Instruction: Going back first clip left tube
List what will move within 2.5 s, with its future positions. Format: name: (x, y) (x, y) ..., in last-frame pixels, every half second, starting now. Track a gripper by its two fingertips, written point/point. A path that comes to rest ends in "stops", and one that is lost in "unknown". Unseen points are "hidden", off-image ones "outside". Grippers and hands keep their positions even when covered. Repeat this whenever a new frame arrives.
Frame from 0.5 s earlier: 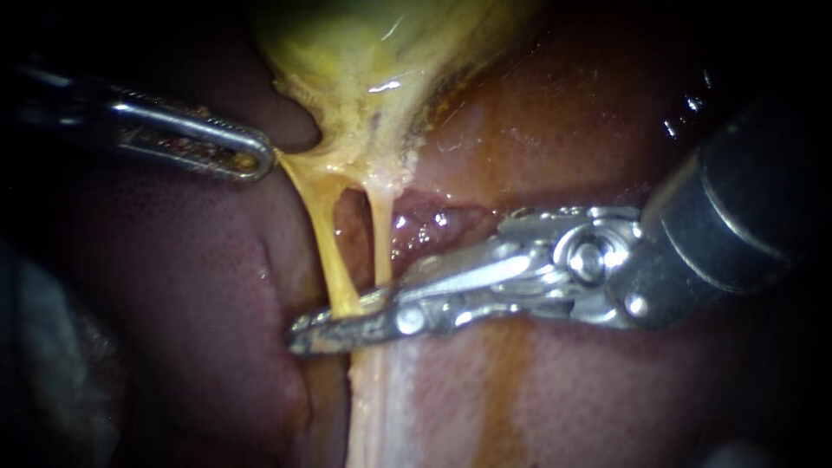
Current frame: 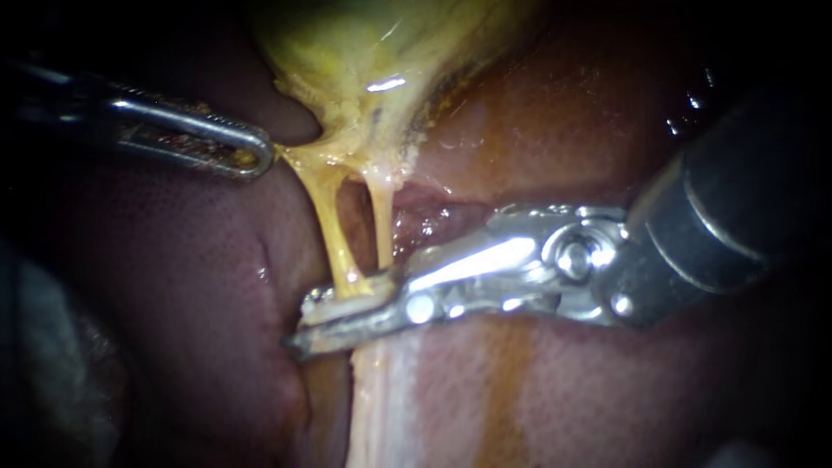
white surgical clip: (346, 308) (347, 295) (346, 299) (347, 300) (348, 302) (364, 324)
yellow tube (cystic duct): (331, 239) (331, 237) (333, 237) (334, 238) (335, 239) (368, 264)
left gripper: (272, 148)/(268, 161) (270, 148)/(266, 161) (270, 148)/(266, 161) (274, 151)/(270, 164) (277, 153)/(273, 166) (326, 185)/(321, 196)
right gripper: (306, 298)/(289, 346) (317, 241)/(295, 307) (346, 226)/(316, 304) (428, 220)/(414, 304) (511, 213)/(512, 303) (516, 220)/(517, 307)

